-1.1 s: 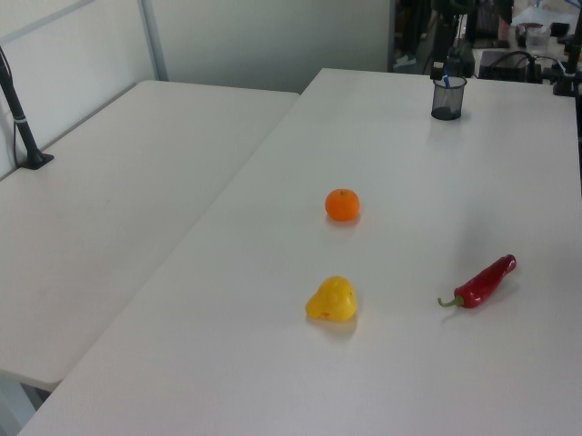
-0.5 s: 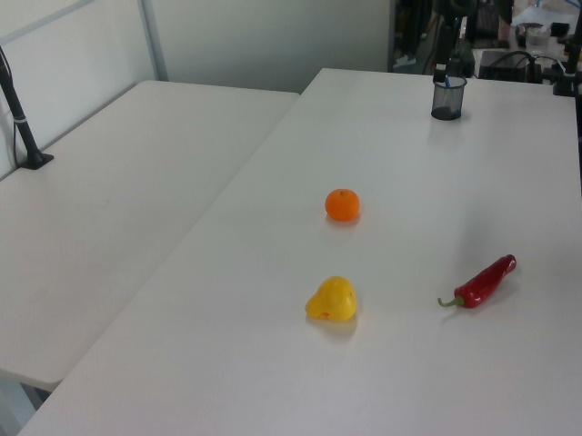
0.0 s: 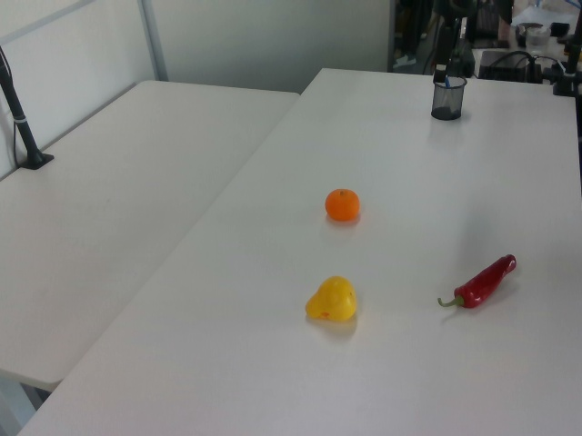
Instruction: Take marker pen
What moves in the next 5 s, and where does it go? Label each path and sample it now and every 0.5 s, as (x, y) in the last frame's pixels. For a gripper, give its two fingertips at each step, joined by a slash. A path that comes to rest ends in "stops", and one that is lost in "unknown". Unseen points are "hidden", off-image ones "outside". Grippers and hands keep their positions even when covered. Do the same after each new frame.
blue and white marker pen: (447, 88) (447, 88) (447, 88) (447, 88) (447, 88) (447, 88) (447, 88) (447, 88) (449, 88) (452, 78) (445, 50)
gripper: (446, 69)/(440, 83) (443, 52)/(432, 66) (436, 42)/(416, 54) (450, 33)/(427, 45) (453, 40)/(428, 50) (455, 46)/(431, 57) (449, 61)/(430, 70) (450, 67)/(433, 76) (442, 69)/(437, 72) (441, 65)/(436, 67) (441, 18)/(436, 20)

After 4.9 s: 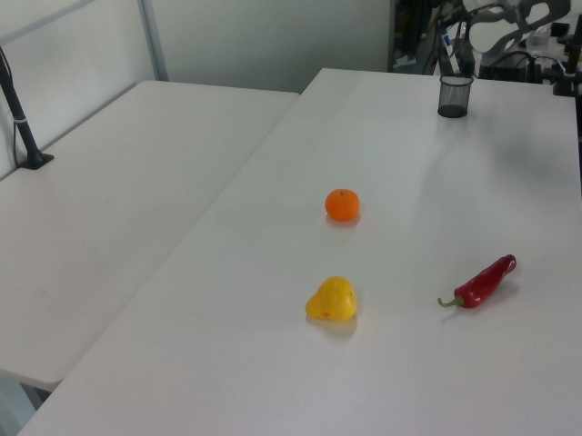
blue and white marker pen: (451, 54) (426, 35) (402, 42) (388, 90) (391, 143) (400, 179) (403, 194) (401, 203) stops
gripper: (440, 29)/(435, 32) outside (393, 8)/(388, 10) (362, 73)/(358, 75) (363, 130)/(360, 133) (373, 168)/(370, 171) (375, 185)/(373, 189) (377, 188)/(372, 196) (381, 178)/(370, 198) (379, 160)/(367, 179) (415, 97)/(402, 114)

